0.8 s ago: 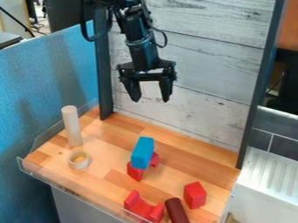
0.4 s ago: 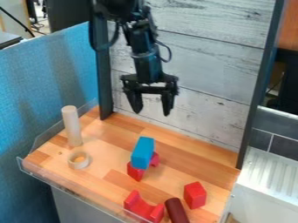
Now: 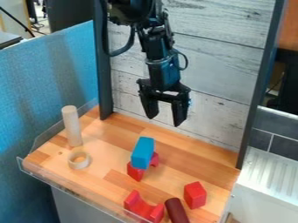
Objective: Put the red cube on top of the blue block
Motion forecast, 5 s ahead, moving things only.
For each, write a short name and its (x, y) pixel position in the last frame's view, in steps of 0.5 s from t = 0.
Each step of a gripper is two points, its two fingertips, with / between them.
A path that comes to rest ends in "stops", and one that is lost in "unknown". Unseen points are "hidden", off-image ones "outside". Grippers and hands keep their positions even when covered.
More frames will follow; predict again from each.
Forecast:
red cube: (195, 195) (195, 195) (195, 195) (195, 195) (195, 195) (195, 195) (195, 195) (200, 199) (192, 176) (178, 150) (162, 142)
black robot gripper: (152, 118)/(177, 126) (164, 140)/(181, 153) (176, 162)/(185, 180) (186, 168)/(194, 186) (192, 174)/(201, 194) (194, 182)/(203, 201) (193, 188)/(202, 206) (197, 194)/(205, 209) (187, 172)/(197, 185) (172, 147)/(185, 158) (155, 139)/(168, 150)

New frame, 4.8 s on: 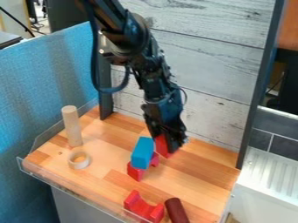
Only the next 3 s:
red cube: (166, 145) (156, 139) (146, 133) (142, 135) (142, 138) (142, 140) (142, 141)
black robot gripper: (159, 141)/(172, 152) (148, 135)/(163, 146) (138, 130)/(153, 140) (133, 132)/(149, 141) (133, 135)/(149, 145) (133, 137)/(150, 148) (132, 139)/(152, 151)

